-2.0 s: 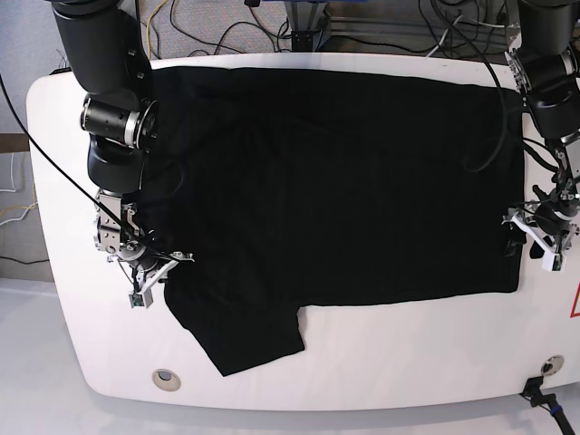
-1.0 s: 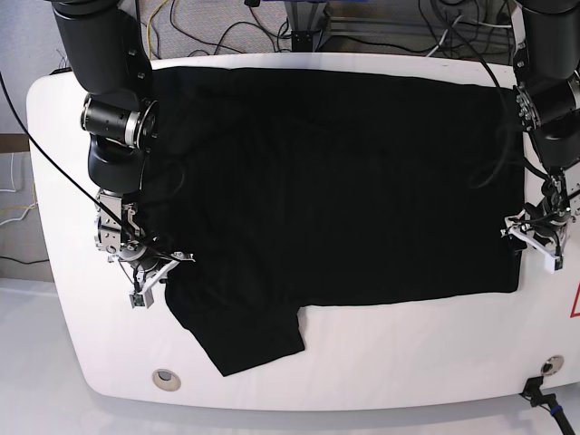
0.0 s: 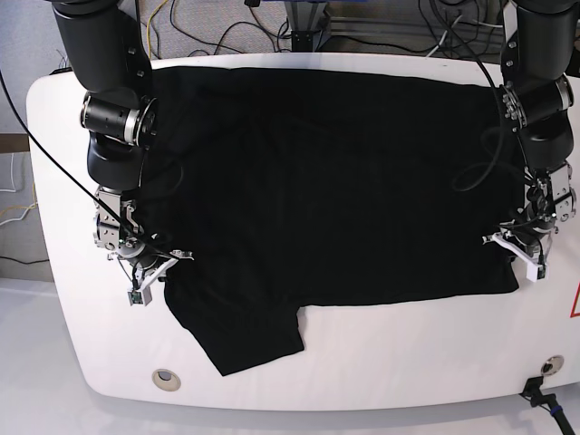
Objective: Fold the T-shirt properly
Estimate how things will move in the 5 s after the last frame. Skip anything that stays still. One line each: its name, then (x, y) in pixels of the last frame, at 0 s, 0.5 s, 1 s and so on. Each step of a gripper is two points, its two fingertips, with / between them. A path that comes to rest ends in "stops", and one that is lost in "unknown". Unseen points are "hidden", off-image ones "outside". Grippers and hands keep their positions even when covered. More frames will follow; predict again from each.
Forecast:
black T-shirt: (319, 196) (319, 197) (319, 198) (315, 170) (317, 154) (317, 142) (314, 135) stops
robot's left gripper: (504, 267)/(501, 267) (509, 273)/(509, 273) (512, 268)/(511, 268) (526, 242)/(525, 242) (537, 221)/(536, 221) (544, 191)/(543, 191) (573, 193)/(533, 177) (556, 220)/(513, 204) (539, 224)/(495, 207) stops
robot's right gripper: (168, 282)/(167, 282) (165, 289)/(164, 289) (158, 280)/(156, 281) (138, 245)/(137, 245) (134, 194)/(133, 195) (140, 167)/(135, 169) (150, 170)/(118, 184) (168, 251)/(135, 256) (203, 247)/(174, 250) (235, 247)/(206, 249) (220, 237)/(219, 237)

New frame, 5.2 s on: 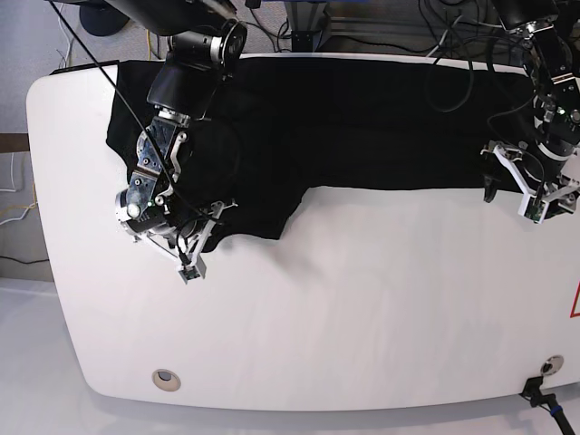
black T-shirt: (314, 132) (324, 124) (326, 119) (326, 117) (325, 116) (325, 115) (325, 113) (324, 112) (324, 112) (325, 114) (326, 130)
robot's left gripper: (531, 224)/(488, 206) (525, 221)/(483, 204) (524, 221)/(483, 205) (524, 221)/(483, 205) (525, 221)/(483, 205) (524, 221)/(483, 205) (522, 229)/(480, 212) (523, 232)/(481, 215) (513, 223)/(476, 203) (482, 156)/(482, 156) (478, 154)/(477, 154)
robot's right gripper: (208, 236)/(206, 236) (228, 156)/(227, 157) (274, 105)/(273, 106) (271, 59)/(261, 76) (241, 113)/(219, 135) (283, 113)/(259, 133) (310, 104)/(291, 125) (297, 86)/(282, 109) (265, 116)/(253, 128) (250, 124)/(250, 124) (227, 123)/(227, 123)

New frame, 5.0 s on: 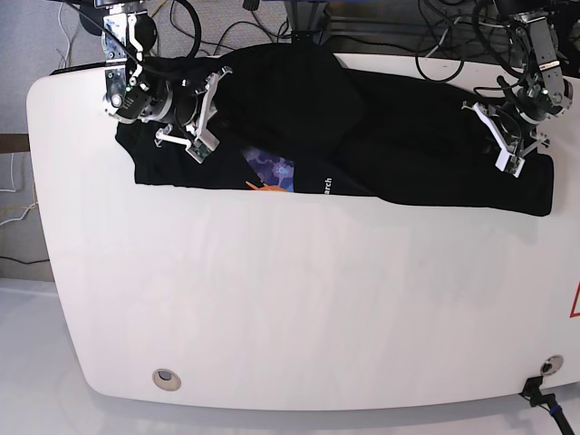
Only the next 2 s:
black T-shirt: (326, 131) (319, 170) (323, 175) (315, 175) (311, 175)
robot's left gripper: (476, 156)/(476, 156) (463, 178)/(463, 178) (480, 177)/(480, 177) (481, 196)/(481, 196) unknown
robot's right gripper: (228, 127)/(227, 127) (221, 174)/(221, 174) (220, 181)/(220, 181) (214, 187)/(214, 187) unknown

